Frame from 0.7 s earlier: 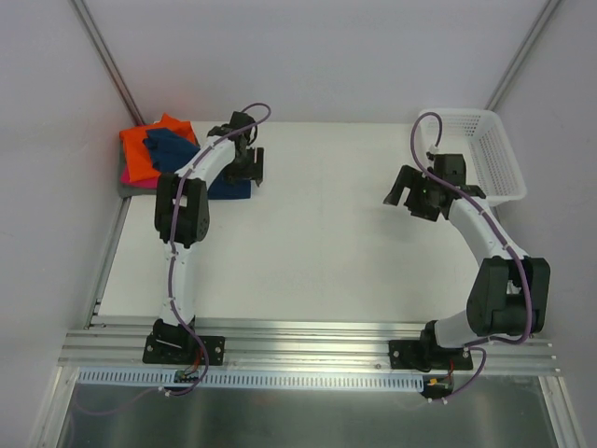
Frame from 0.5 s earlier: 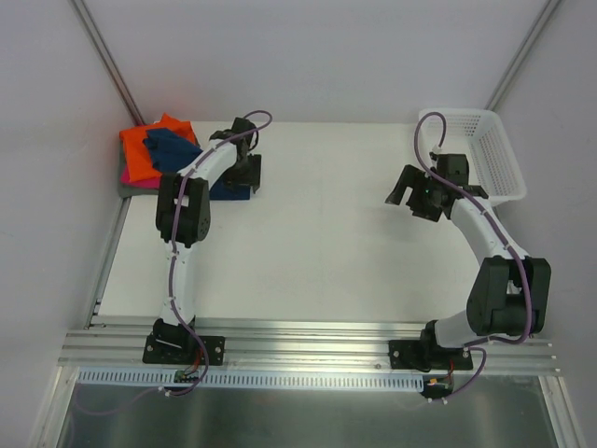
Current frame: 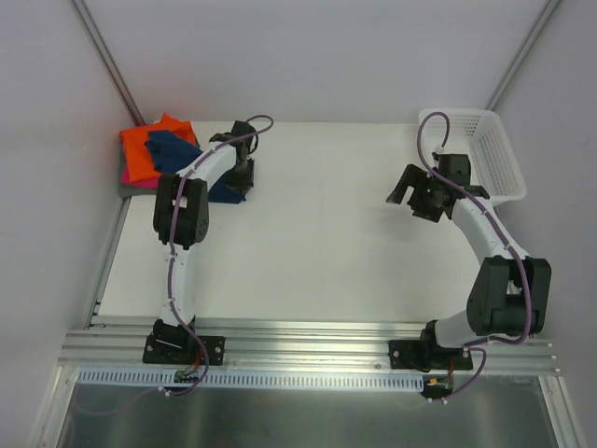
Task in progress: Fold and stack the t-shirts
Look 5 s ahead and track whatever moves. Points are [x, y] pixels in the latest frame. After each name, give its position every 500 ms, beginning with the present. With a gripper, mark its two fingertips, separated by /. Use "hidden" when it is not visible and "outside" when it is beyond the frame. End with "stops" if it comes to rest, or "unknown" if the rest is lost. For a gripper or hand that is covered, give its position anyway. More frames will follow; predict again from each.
dark blue t-shirt: [196, 171] [181, 160] [193, 170] [206, 180] [206, 180] [207, 180] [216, 183] [225, 187] stops
robot's left gripper: [241, 195]/[242, 195] [163, 151]/[164, 150] [152, 157]/[176, 153] [171, 158]/[195, 155] [151, 153]/[175, 148] [170, 161]/[176, 160] [207, 149]/[210, 148] [224, 195]/[247, 195] [206, 153]/[235, 153] [183, 168]/[210, 166] [200, 177]/[216, 175]
robot's right gripper: [388, 200]/[413, 212] [387, 200]/[412, 213] [387, 204]/[412, 217] [394, 209]/[420, 223] [396, 212]/[422, 225] [399, 211]/[426, 222] [398, 208]/[424, 220] [405, 211]/[430, 225] [404, 210]/[429, 225] [404, 212]/[430, 227] [408, 207]/[434, 221]

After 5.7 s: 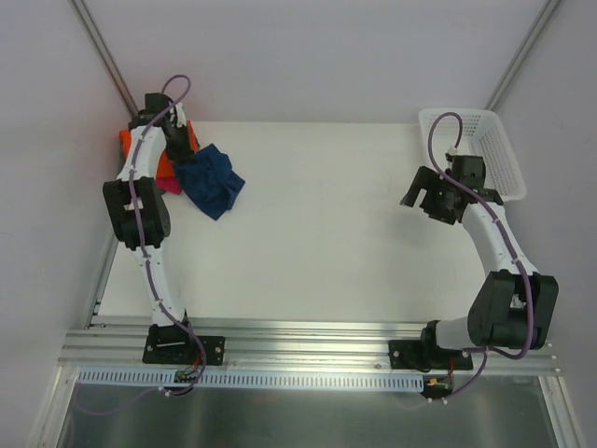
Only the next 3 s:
dark blue t-shirt: [209, 181] [172, 167] [167, 151] [165, 138] [151, 137] stops
robot's left gripper: [194, 162]/[195, 162] [147, 144]/[148, 143] [150, 133]/[151, 133] [135, 106]/[137, 106] [105, 131]/[135, 127] [164, 99]/[198, 98] [174, 147]/[213, 147]
robot's right gripper: [402, 202]/[429, 214] [400, 202]/[427, 214] [401, 208]/[429, 219] [402, 211]/[430, 221] [400, 211]/[429, 220] [409, 204]/[439, 214] [449, 197]/[481, 210]

